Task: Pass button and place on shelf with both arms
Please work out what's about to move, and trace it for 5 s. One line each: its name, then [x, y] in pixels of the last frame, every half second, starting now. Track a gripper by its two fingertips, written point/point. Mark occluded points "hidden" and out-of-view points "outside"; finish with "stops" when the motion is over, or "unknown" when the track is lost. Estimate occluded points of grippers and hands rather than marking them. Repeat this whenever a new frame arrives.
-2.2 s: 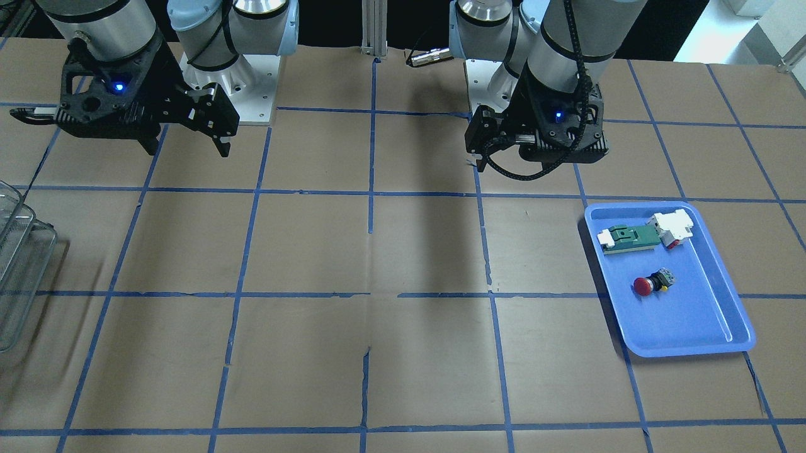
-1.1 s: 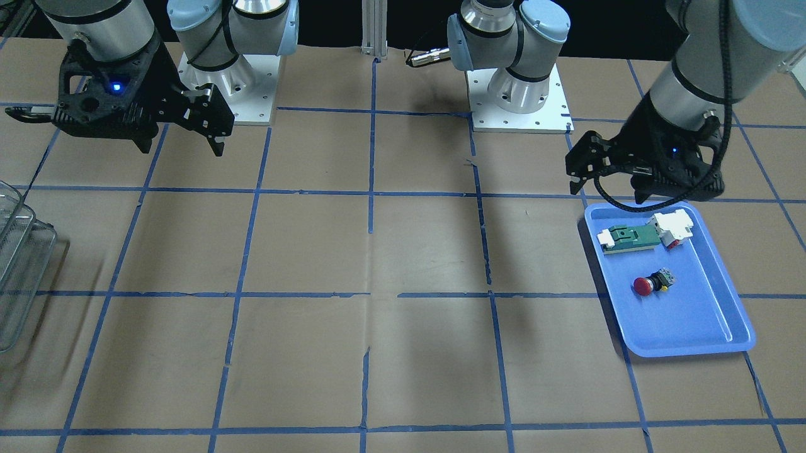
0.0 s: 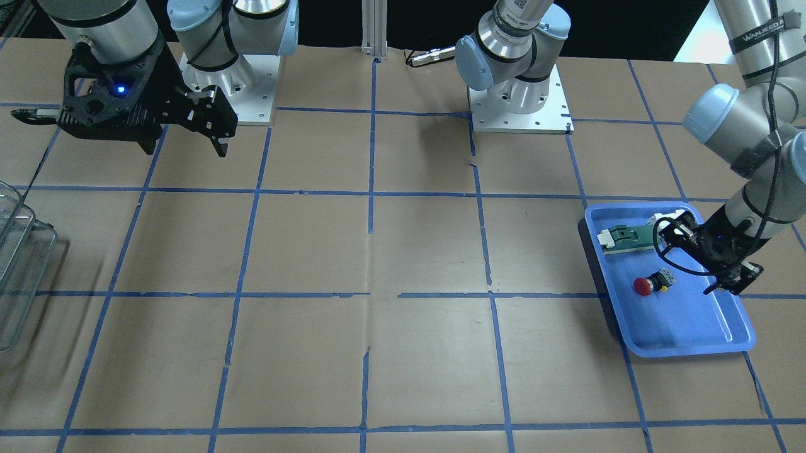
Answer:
red push button: [652, 283] [652, 283] [652, 284] [650, 284] [649, 285] [628, 286] [594, 288] [559, 289] [486, 266] [386, 225] [338, 191]
robot's left gripper: [702, 290]/[661, 256] [679, 296]/[652, 258] [670, 299]/[645, 261] [676, 292]/[653, 260] [669, 286]/[654, 265] [668, 286]/[657, 272] [668, 289]/[658, 274] [608, 298]/[598, 281] [502, 289]/[498, 269] [405, 250]/[406, 229] [337, 208]/[339, 187]
robot's right gripper: [221, 152]/[155, 149] [221, 152]/[155, 148] [221, 152]/[155, 148] [221, 151]/[155, 148] [221, 151]/[155, 148] [221, 152]/[156, 149] [238, 149]/[175, 151] [238, 147]/[176, 167] [221, 148]/[173, 199] [218, 143]/[187, 203] [239, 132]/[215, 193]

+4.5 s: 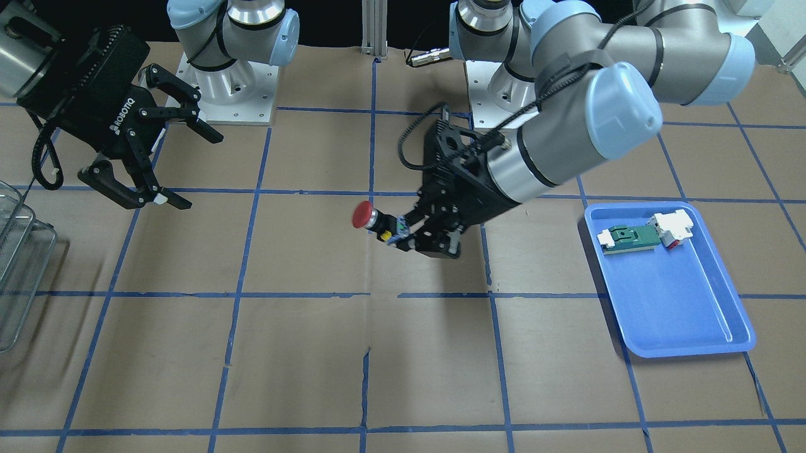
red push button: [380, 223] [336, 189] [291, 155] [267, 137] [264, 135] [262, 132] [263, 122] [265, 113] [265, 109] [266, 107] hidden
robot's left gripper: [400, 247]/[401, 226] [333, 205]/[336, 184] [298, 177]/[302, 157] [290, 169]/[295, 149] [286, 171]/[290, 150] [285, 168]/[289, 148] [286, 159]/[290, 139] [287, 150]/[291, 131] [288, 150]/[291, 119] [312, 155]/[309, 101] [441, 202]/[403, 152]
robot's right gripper: [219, 142]/[189, 203] [240, 131]/[217, 192] [256, 121]/[237, 181] [259, 108]/[240, 167] [262, 97]/[241, 156] [270, 86]/[249, 145] [273, 81]/[253, 138] [276, 100]/[266, 126] [277, 101]/[268, 124] [265, 109]/[255, 132] [125, 174]/[108, 195]

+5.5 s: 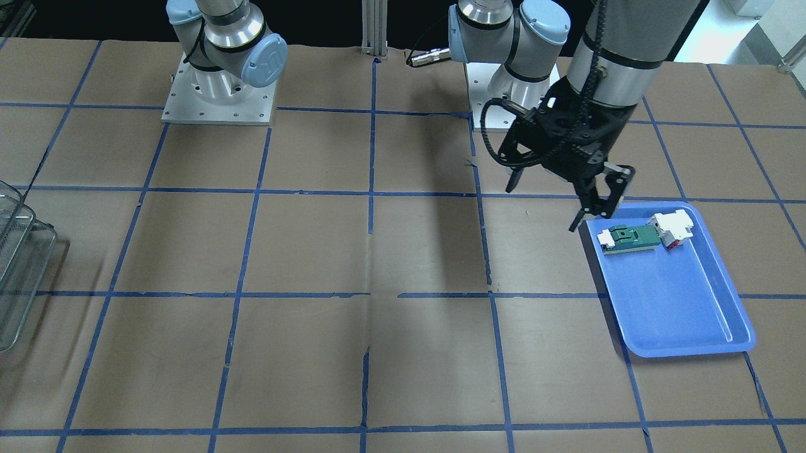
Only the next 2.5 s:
robot's left gripper: [569, 228]/[511, 193] [617, 215]/[551, 194] [629, 178]/[562, 165] [624, 166]/[557, 157] [620, 161]/[555, 155] [608, 163]/[545, 156]
robot's right gripper: outside outside outside outside [69, 157]/outside [211, 145]/[142, 145]

